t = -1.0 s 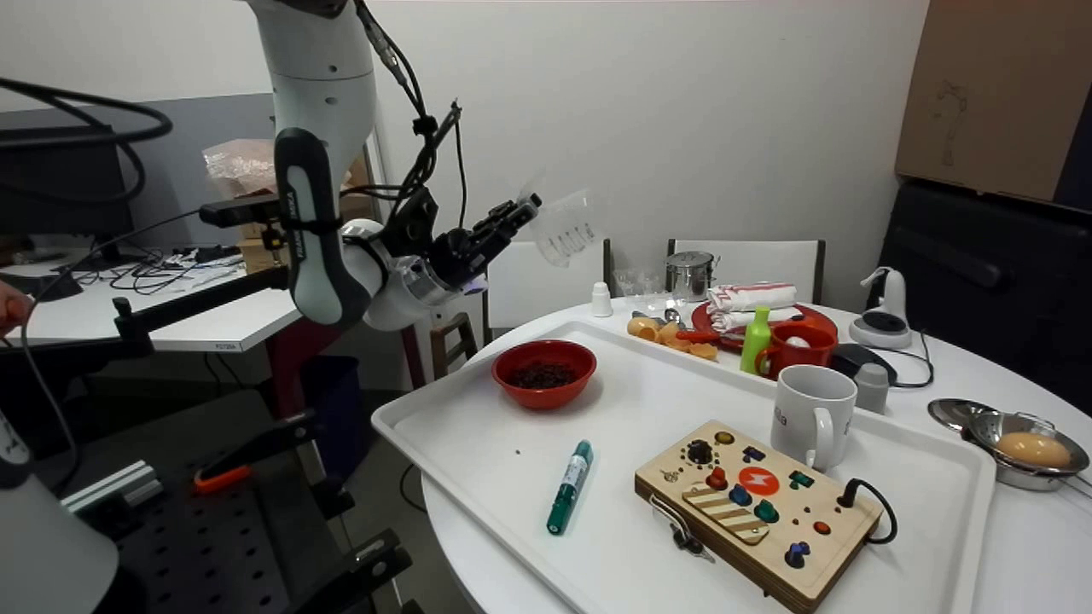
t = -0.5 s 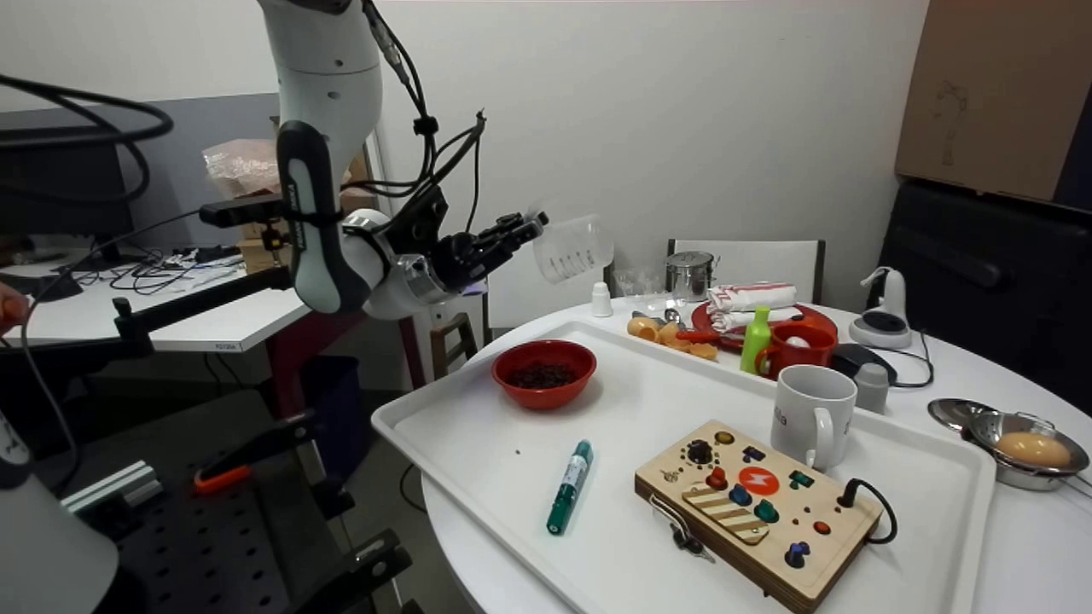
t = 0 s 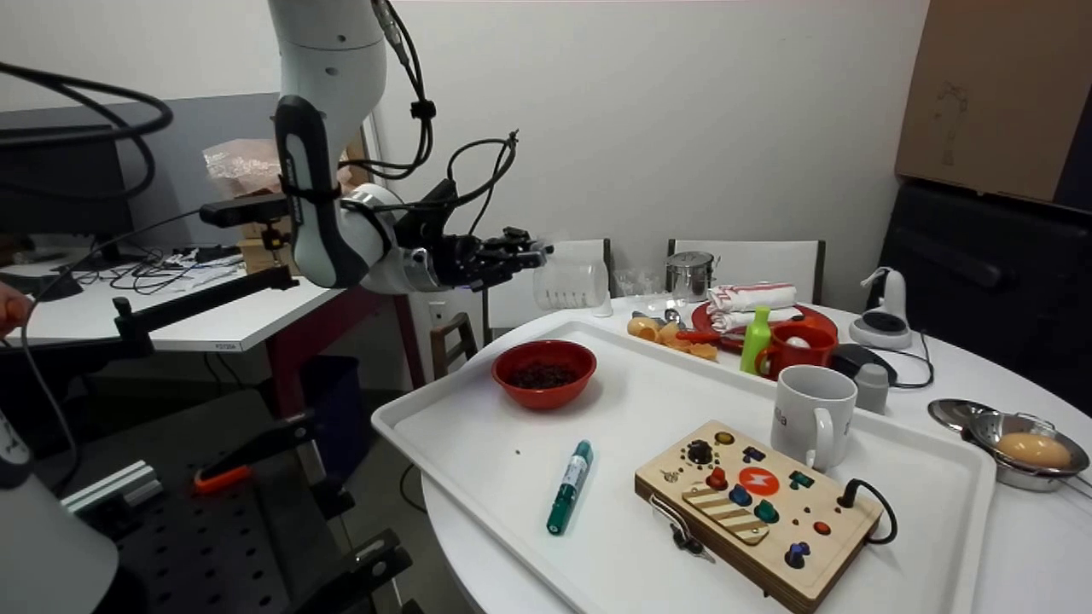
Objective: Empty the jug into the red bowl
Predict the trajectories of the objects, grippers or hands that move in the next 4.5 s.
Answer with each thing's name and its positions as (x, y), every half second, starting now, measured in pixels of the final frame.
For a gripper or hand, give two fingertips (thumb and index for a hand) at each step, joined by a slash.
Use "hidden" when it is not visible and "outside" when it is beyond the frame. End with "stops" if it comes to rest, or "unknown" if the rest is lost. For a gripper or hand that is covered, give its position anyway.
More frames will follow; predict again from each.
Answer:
clear plastic measuring jug: (570, 281) (579, 289) (588, 297) (603, 305) (621, 312) (621, 336) (621, 359) (622, 374) (629, 384) (635, 392)
human hand: (29, 305)/(24, 322) (31, 307)/(25, 325) (33, 310)/(27, 328) (30, 316)/(24, 334) (22, 326)/(19, 341) stops
gripper: (552, 244)/(546, 256) (562, 272)/(552, 284) (579, 268)/(567, 280) (606, 279)/(591, 290) (624, 294)/(606, 302) (642, 342)/(622, 346) (623, 368)/(604, 366) (609, 373)/(592, 370) (629, 382)/(597, 376) (640, 381)/(579, 371)

